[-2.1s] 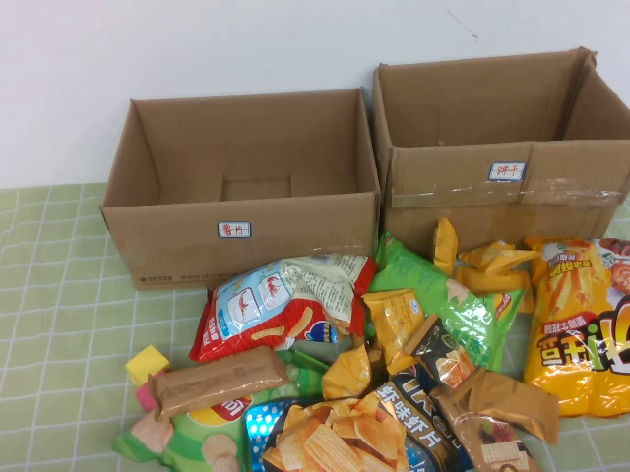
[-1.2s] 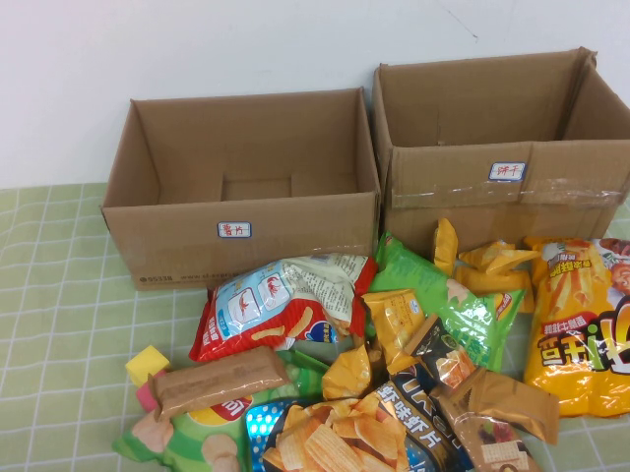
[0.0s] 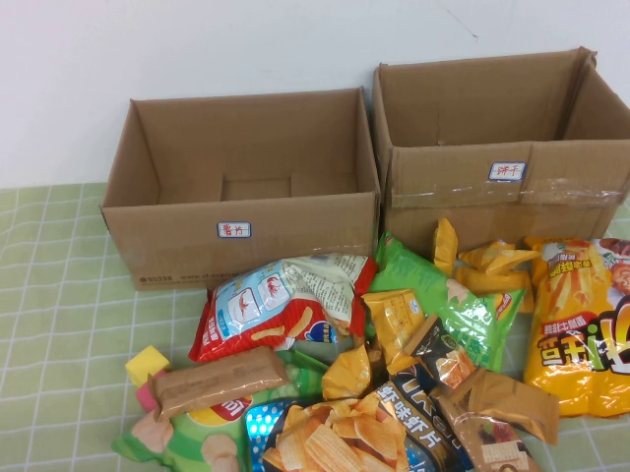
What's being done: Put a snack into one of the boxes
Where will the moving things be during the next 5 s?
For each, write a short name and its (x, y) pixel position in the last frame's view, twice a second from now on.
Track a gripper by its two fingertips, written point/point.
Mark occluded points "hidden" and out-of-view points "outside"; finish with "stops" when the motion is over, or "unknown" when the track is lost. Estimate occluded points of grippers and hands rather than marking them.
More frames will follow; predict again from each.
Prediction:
large yellow chip bag: (597, 326) (597, 326) (597, 326) (597, 326) (597, 326) (597, 326) (597, 326) (597, 326) (597, 325) (601, 312) (613, 282)
small plain brown packet: (510, 403) (510, 403) (510, 403) (510, 403) (510, 403) (510, 403) (510, 403) (511, 404) (513, 405) (524, 415) (551, 436)

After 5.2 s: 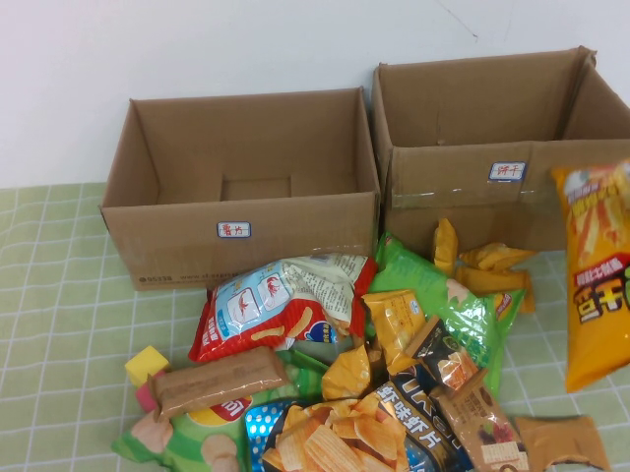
large yellow chip bag: (618, 270) (455, 79) (354, 116) (290, 148) (285, 162) stops
left gripper: outside outside outside outside outside outside outside outside outside (98, 415)/(105, 398) (163, 353)/(174, 333)
right gripper: outside (494, 33)/(500, 18) (359, 60)/(366, 23) (278, 77)/(285, 27) outside (280, 239)/(324, 277) (473, 330)/(497, 324) outside outside outside outside

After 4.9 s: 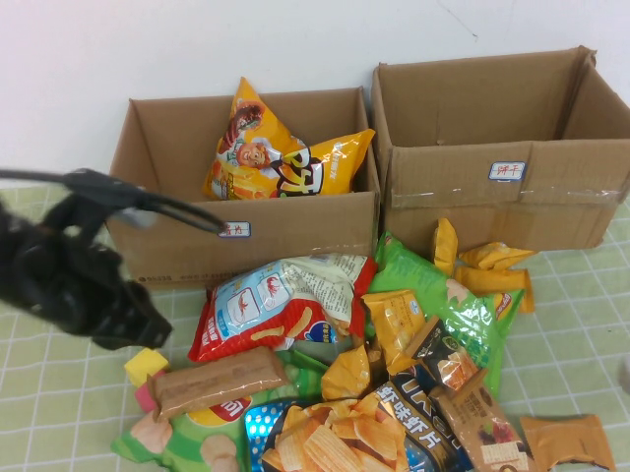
long brown snack bar: (219, 382) (218, 386) (218, 390) (259, 283) (364, 96) (429, 20) hidden hidden hidden hidden hidden
red shrimp cracker bag: (283, 305) (286, 305) (289, 305) (300, 293) (311, 288) (310, 295) stops
left gripper: (157, 345)/(169, 328) (186, 384)/(194, 351) (214, 423)/(219, 374) (260, 309)/(258, 267) (372, 138)/(367, 95) (441, 83)/(449, 37) outside outside outside outside (136, 278)/(77, 115)

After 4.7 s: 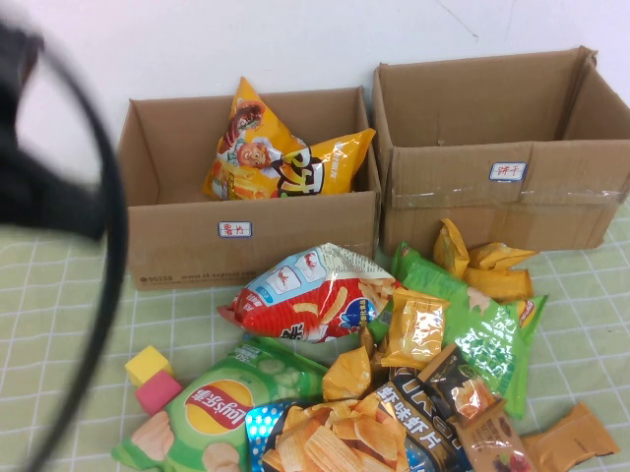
left gripper: (100, 228)/(39, 44) (159, 311)/(101, 162) (22, 285)/(0, 270) outside outside outside outside outside outside outside outside

